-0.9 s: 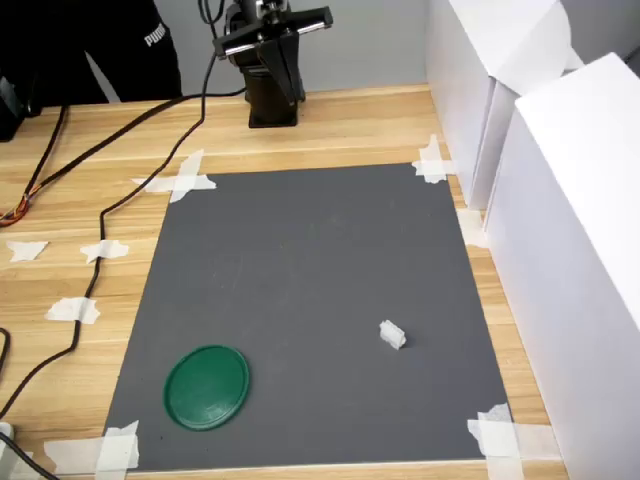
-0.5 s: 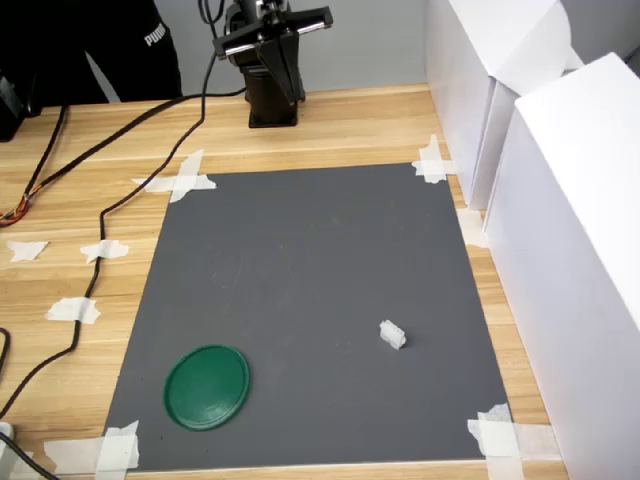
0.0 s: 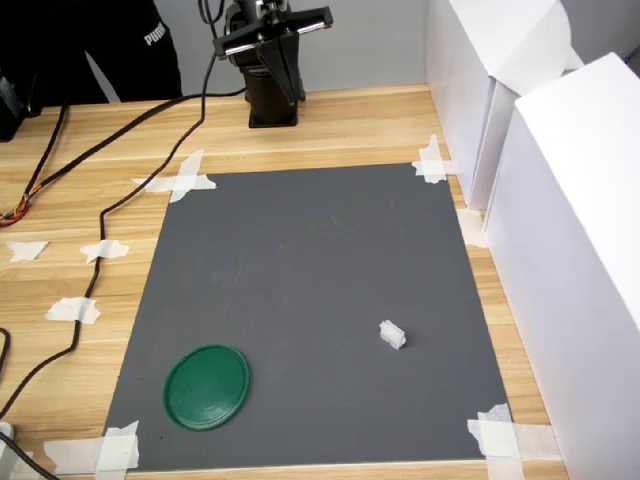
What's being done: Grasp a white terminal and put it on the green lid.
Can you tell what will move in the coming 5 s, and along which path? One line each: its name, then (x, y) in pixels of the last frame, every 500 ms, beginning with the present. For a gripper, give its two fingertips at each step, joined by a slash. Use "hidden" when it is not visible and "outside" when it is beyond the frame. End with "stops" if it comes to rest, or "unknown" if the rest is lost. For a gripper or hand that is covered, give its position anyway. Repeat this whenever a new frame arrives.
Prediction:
gripper: (296, 101)/(296, 101) (295, 101)/(295, 101) (292, 90)/(292, 90) (293, 104)/(293, 104) (323, 125)/(277, 151) (371, 130)/(319, 177) (396, 219)/(354, 273) (402, 266)/(369, 320) (407, 286)/(375, 339) (401, 306)/(373, 351) (393, 330)/(389, 337)

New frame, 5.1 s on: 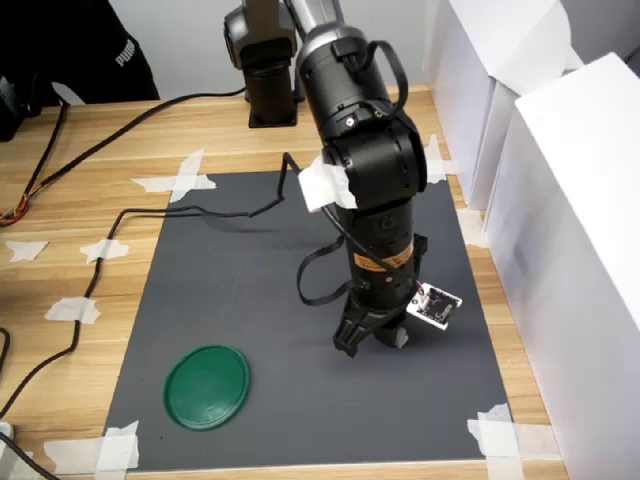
white terminal: (396, 334) (289, 320) (222, 321) (213, 343) (205, 366) stops
gripper: (394, 329)/(389, 336) (335, 309)/(328, 317) (185, 310)/(174, 316) (179, 350)/(169, 355) (210, 358)/(196, 367) (226, 349)/(174, 381) (206, 292)/(198, 296) (215, 164)/(215, 164) (239, 105)/(239, 105) (257, 105)/(257, 105) (260, 112)/(260, 112)

